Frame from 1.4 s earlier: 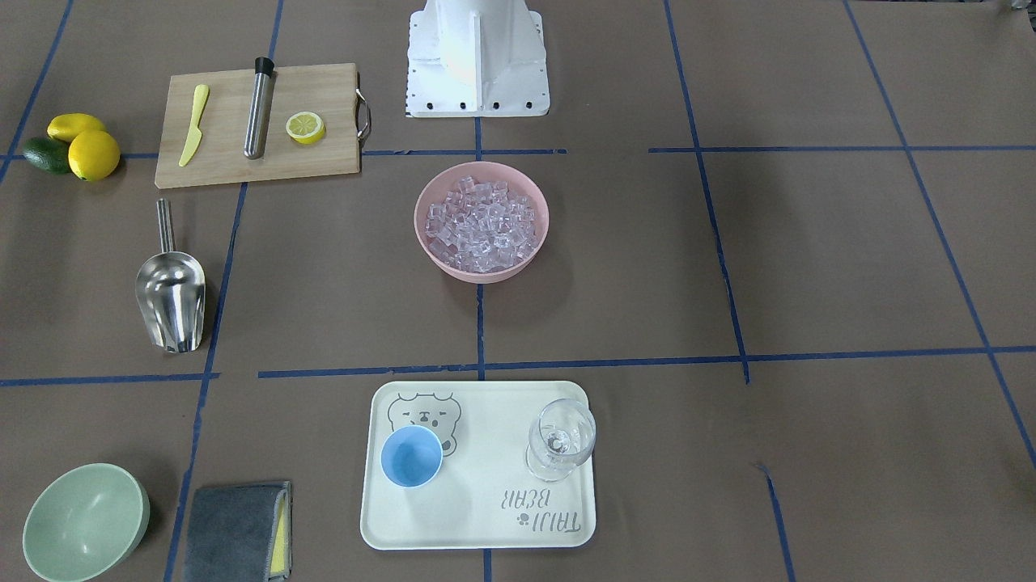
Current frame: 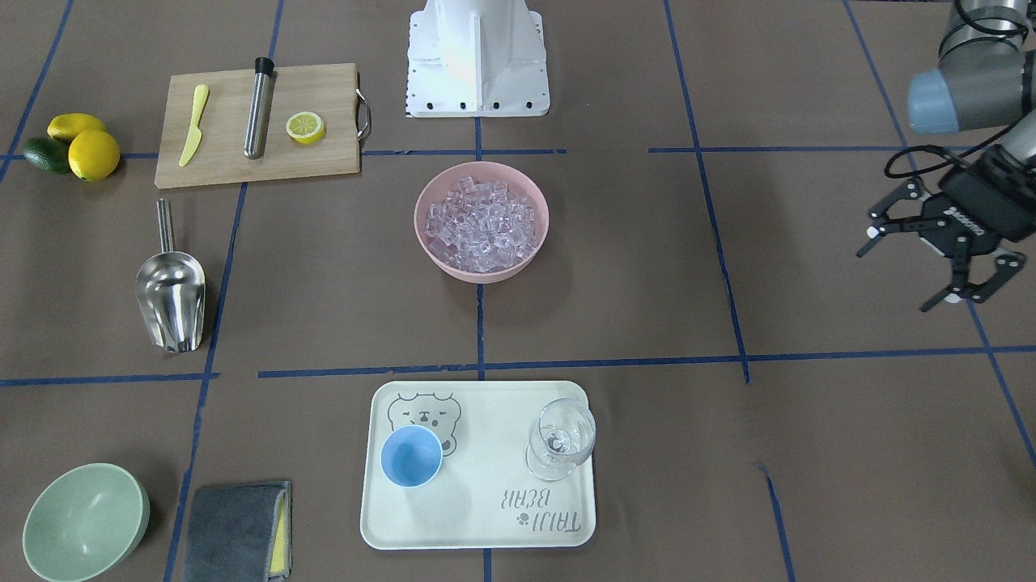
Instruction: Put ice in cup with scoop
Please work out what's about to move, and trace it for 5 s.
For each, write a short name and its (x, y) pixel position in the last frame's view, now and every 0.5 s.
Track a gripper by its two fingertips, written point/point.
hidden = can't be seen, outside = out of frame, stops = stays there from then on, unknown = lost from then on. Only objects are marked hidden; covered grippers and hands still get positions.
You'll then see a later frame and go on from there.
metal ice scoop: (170, 288) (170, 288) (170, 288) (170, 288) (170, 288) (170, 288) (170, 288) (175, 286) (193, 279) (211, 272) (236, 260)
robot's left gripper: (930, 310)/(869, 262) (730, 287)/(698, 232) (606, 262)/(595, 210) (554, 263)/(547, 217) (548, 262)/(541, 215) stops
robot's right gripper: outside outside outside (6, 215)/outside (99, 211)/(28, 226) (170, 211)/(108, 221) (187, 223)/(133, 233) (194, 225)/(150, 234) (184, 225)/(168, 229) (190, 223)/(178, 227) (205, 207)/(192, 214)

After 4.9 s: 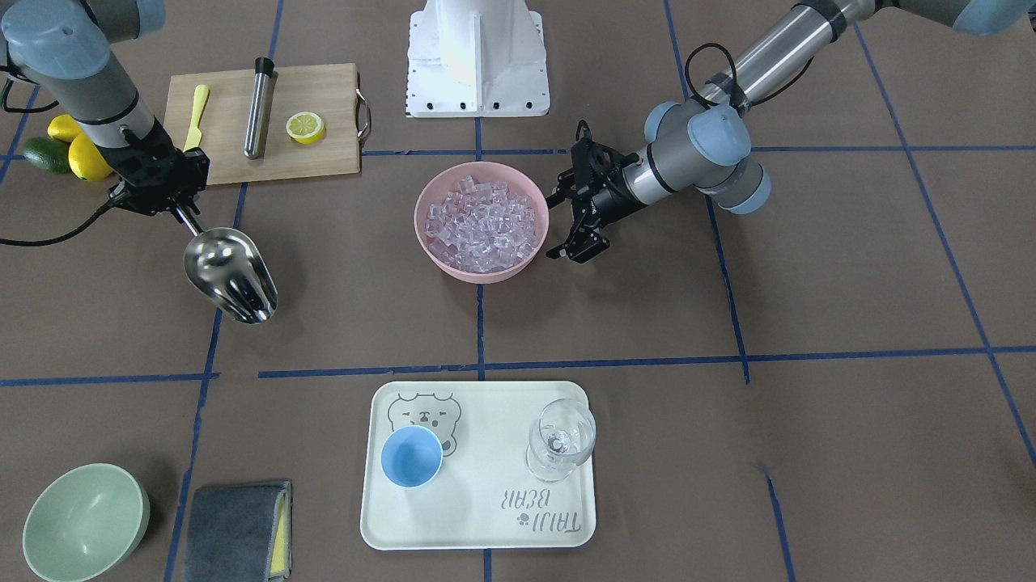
metal ice scoop: (225, 267) (284, 228) (344, 190) (403, 152) (417, 158) (427, 167) (439, 174) (451, 182) (461, 188) (467, 194) (474, 200)
robot's right gripper: (197, 212)/(185, 218) (250, 185)/(238, 193) (308, 123)/(296, 130) (339, 89)/(329, 96) (354, 99)/(345, 106) (365, 104)/(357, 112) (382, 111)/(374, 119) (397, 130)/(390, 137) (405, 139)/(398, 147) (408, 154)/(402, 161) (408, 162)/(401, 170)

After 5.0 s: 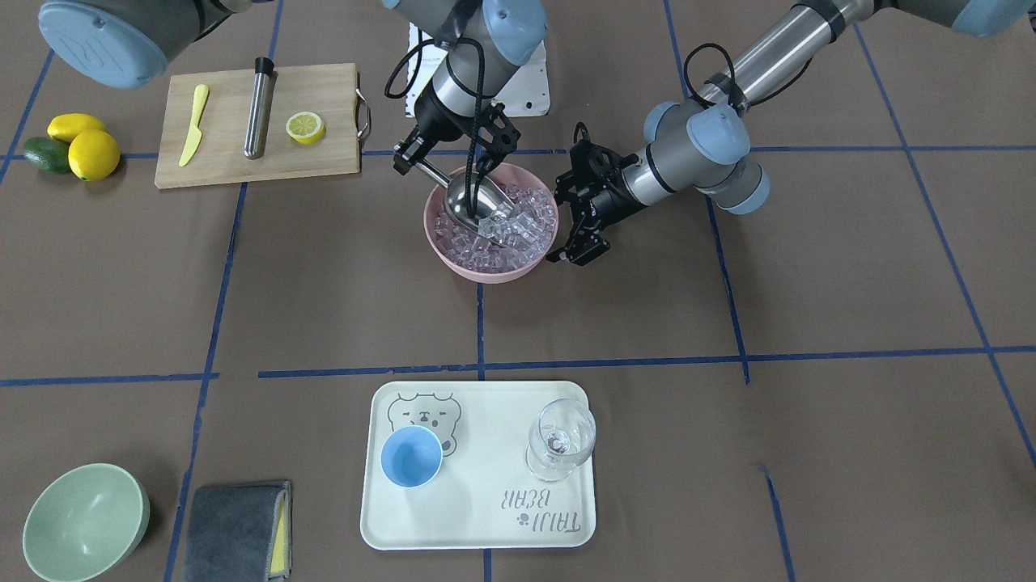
metal ice scoop: (474, 200) (471, 199) (471, 200) (469, 197) (467, 193) (455, 205) (415, 274) (375, 343) (341, 400) stops
portion of clear ice cubes: (505, 225) (501, 223) (500, 222) (496, 216) (490, 209) (475, 220) (431, 287) (387, 355) (350, 412) stops
robot's right gripper: (406, 162)/(399, 170) (398, 163)/(391, 171) (408, 172)/(401, 180) (409, 170)/(402, 178) (405, 168)/(398, 176) (398, 167)/(389, 175) (359, 196)/(347, 203) (310, 260)/(296, 268) (284, 322)/(270, 331) (280, 322)/(266, 332) (270, 309)/(256, 319)

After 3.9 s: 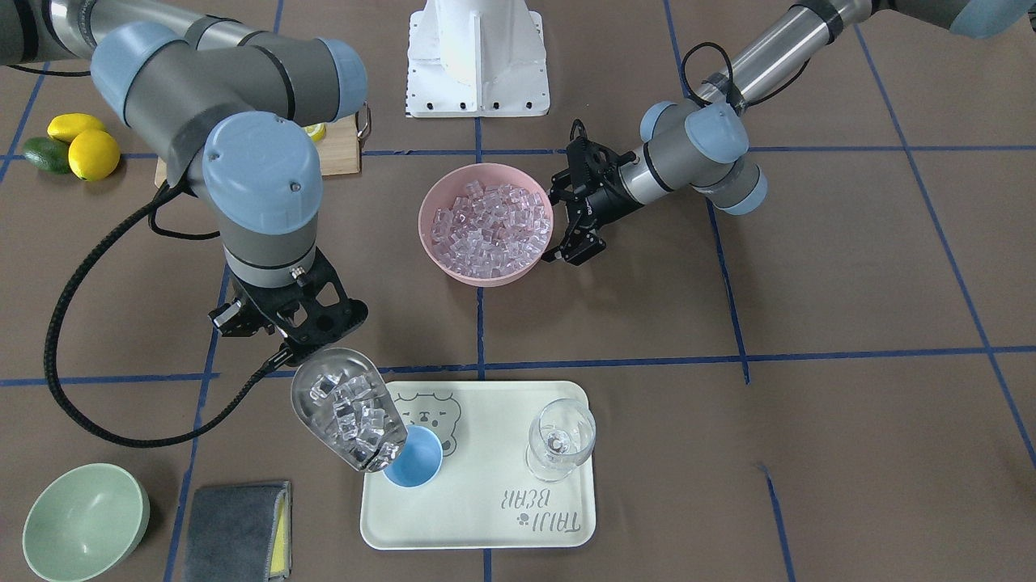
metal ice scoop: (342, 401) (340, 398) (338, 395) (338, 389) (342, 382) (336, 380) (323, 385) (310, 389) (275, 372) (212, 326) (148, 281)
portion of clear ice cubes: (350, 412) (349, 410) (348, 407) (360, 410) (386, 420) (401, 431) (406, 443) (411, 455) (414, 463) stops
robot's right gripper: (287, 317)/(272, 325) (281, 324)/(267, 333) (272, 311)/(258, 321) (265, 297)/(251, 308) (262, 292)/(249, 303) (259, 292)/(247, 303) (258, 290)/(244, 302) (250, 291)/(235, 302) (243, 280)/(225, 288) (210, 238)/(190, 242) (163, 177)/(145, 177)

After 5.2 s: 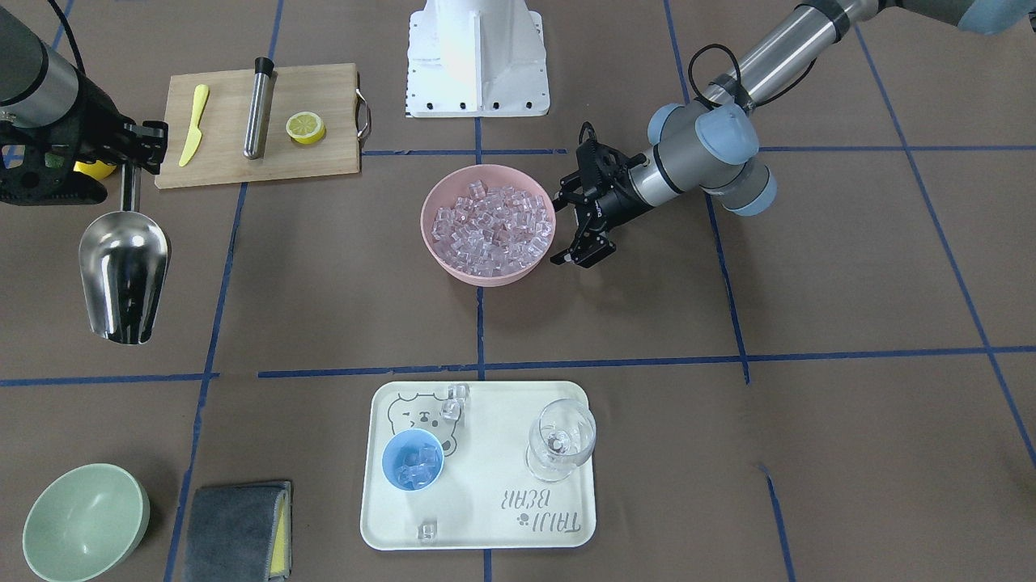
metal ice scoop: (125, 264) (140, 262) (154, 260) (167, 259) stops
robot's left gripper: (550, 266)/(541, 220) (550, 265)/(542, 219) (550, 265)/(542, 219) (550, 265)/(541, 219) (550, 265)/(541, 219) (550, 265)/(542, 219) (555, 269)/(546, 222) (574, 283)/(562, 236) (673, 327)/(645, 279) (837, 340)/(789, 293) (1029, 311)/(965, 281)
robot's right gripper: (158, 168)/(141, 168) (174, 185)/(159, 184) (197, 191)/(184, 190) (205, 192)/(192, 191) (222, 197)/(172, 193) (195, 215)/(136, 214) (71, 238)/(3, 247) outside outside stops

